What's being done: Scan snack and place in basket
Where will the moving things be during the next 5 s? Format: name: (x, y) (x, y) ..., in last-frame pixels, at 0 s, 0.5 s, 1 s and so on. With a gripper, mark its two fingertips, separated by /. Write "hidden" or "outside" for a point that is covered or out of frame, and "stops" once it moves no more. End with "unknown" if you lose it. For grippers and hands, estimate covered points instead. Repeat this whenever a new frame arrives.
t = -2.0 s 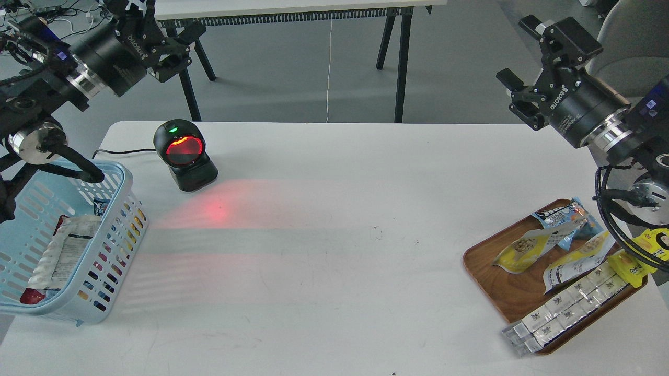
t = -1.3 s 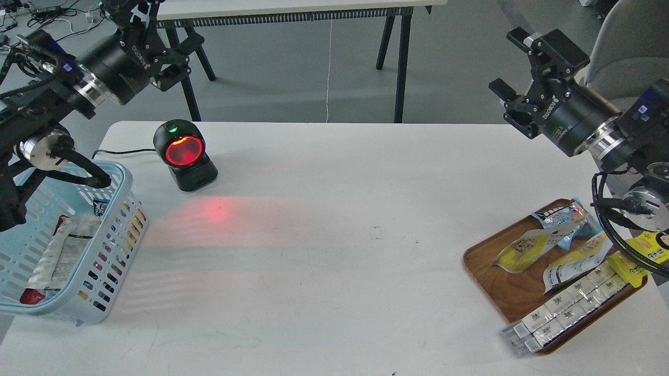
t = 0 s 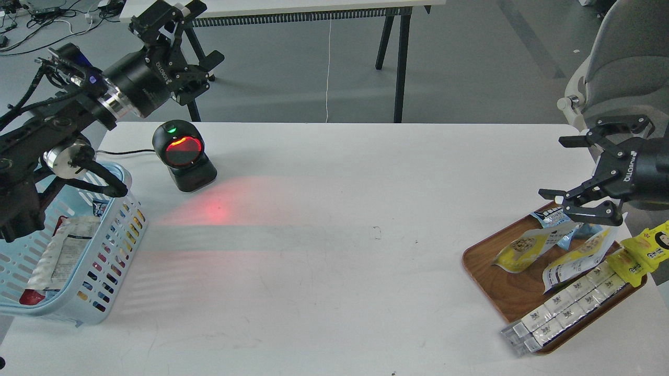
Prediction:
yellow and white snack pouch: (534, 245) (534, 245) (533, 244) (532, 243) (530, 242) (525, 238) (517, 233) (482, 224) (417, 209) (343, 221) (327, 246)
robot's left gripper: (208, 13)/(222, 59) (213, 18)/(226, 63) (211, 20)/(224, 64) (207, 22)/(221, 66) (203, 23)/(216, 67) (205, 24)/(219, 68) stops
robot's right gripper: (544, 187)/(563, 139) (543, 231)/(557, 185) (539, 238)/(550, 200) (530, 237)/(537, 212) (535, 234)/(540, 216) (532, 224)/(533, 223) (527, 215)/(527, 215) (492, 205)/(492, 205) (424, 182)/(424, 182) (332, 204)/(332, 204) (321, 231)/(319, 220)

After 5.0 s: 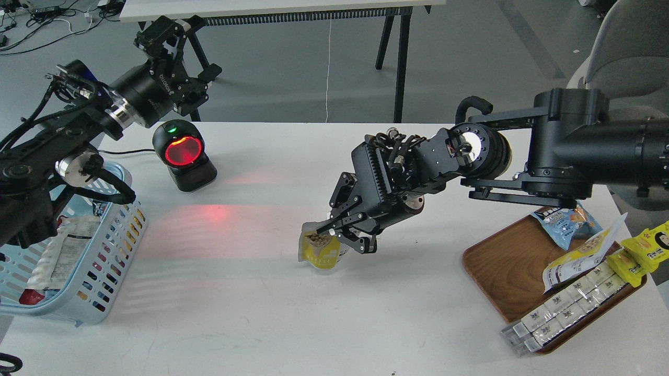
yellow and white snack pouch: (327, 245) (333, 252) (333, 252) (333, 252) (333, 252) (333, 252) (333, 252) (333, 252) (334, 252) (336, 250) (314, 234)
robot's left gripper: (206, 28)/(219, 71) (205, 27)/(218, 71) (204, 23)/(218, 67) (205, 19)/(219, 63) outside (450, 9)/(411, 32) (414, 185)/(384, 160) (366, 229)/(343, 198) (348, 242)/(338, 224) (333, 237)/(333, 237) (312, 226)/(312, 226)
robot's right gripper: (321, 229)/(319, 220) (323, 252)/(314, 203) (278, 153)/(292, 106) (365, 14)/outside outside outside outside outside/(584, 5) outside/(582, 11) outside/(579, 21) outside/(579, 29)

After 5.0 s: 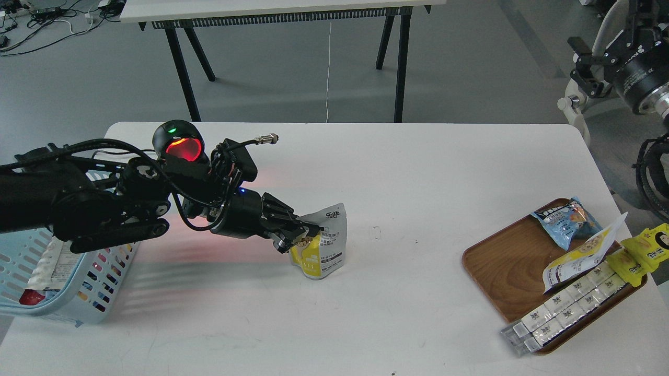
yellow and white snack pouch: (319, 241) (267, 169) (209, 130) (195, 132) (205, 170) (156, 122) (50, 123) (34, 178) (58, 213) (69, 222) (80, 230)
robot's left gripper: (315, 230)/(315, 230) (269, 168)/(269, 168) (193, 101)/(193, 101) (183, 118)/(183, 118) (200, 166)/(200, 166) (153, 103)/(153, 103) (37, 107)/(37, 107) (12, 168)/(12, 168) (49, 207)/(39, 201) (64, 201)/(25, 179) (160, 51)/(127, 44)
robot's right gripper: outside/(580, 29) outside/(577, 29) outside/(577, 29) outside/(576, 30) outside/(577, 35) outside/(574, 41) outside/(568, 44) outside/(563, 44) outside/(564, 46) outside/(564, 49) outside/(550, 43)

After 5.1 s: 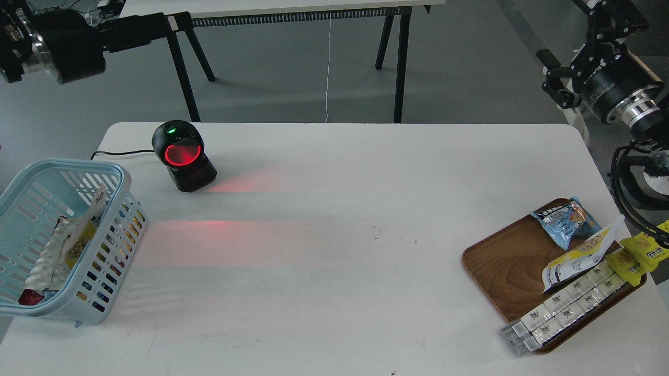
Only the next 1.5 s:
robot's left gripper: (180, 30)/(151, 32) outside/(215, 19) outside/(228, 44) (216, 24)/(227, 68)
robot's right gripper: outside/(548, 43) outside/(529, 42) (530, 14)/(505, 61) (514, 32)/(491, 77)

